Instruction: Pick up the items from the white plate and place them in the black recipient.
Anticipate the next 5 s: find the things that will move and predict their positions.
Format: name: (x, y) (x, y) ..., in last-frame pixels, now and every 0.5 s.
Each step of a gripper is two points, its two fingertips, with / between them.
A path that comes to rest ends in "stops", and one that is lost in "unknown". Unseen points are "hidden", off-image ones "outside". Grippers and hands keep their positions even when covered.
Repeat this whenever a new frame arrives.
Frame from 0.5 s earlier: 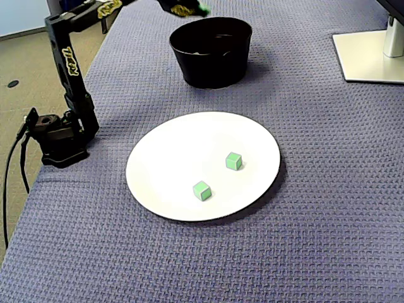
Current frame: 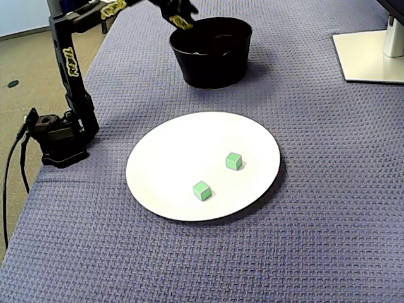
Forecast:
green cube: (234, 161) (234, 161) (234, 161) (233, 161) (229, 160) (225, 115) hidden (194, 5) hidden hidden hidden
gripper: (207, 26)/(206, 12) (188, 53)/(210, 35) (207, 125)/(230, 129) (210, 158)/(231, 167) (214, 162)/(216, 163) (224, 118)/(226, 117) outside (205, 13)/(205, 11) (209, 27)/(207, 12) (169, 10)/outside (160, 141)/(197, 125)

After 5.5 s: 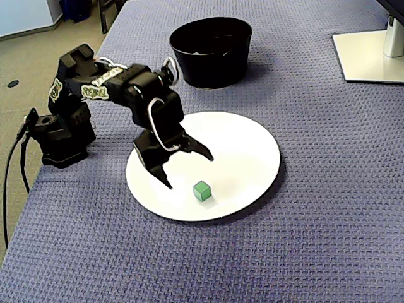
green cube: (202, 191) (203, 177) (204, 164) (189, 83) hidden (213, 28) (221, 52) stops
gripper: (174, 192)/(208, 178) (187, 205)/(214, 193) (197, 204)/(199, 203) (185, 40)/(186, 38) outside (215, 34)/(216, 32) (213, 14)/outside outside (160, 14)/(160, 14) (153, 120)/(153, 120) (128, 136)/(128, 136)

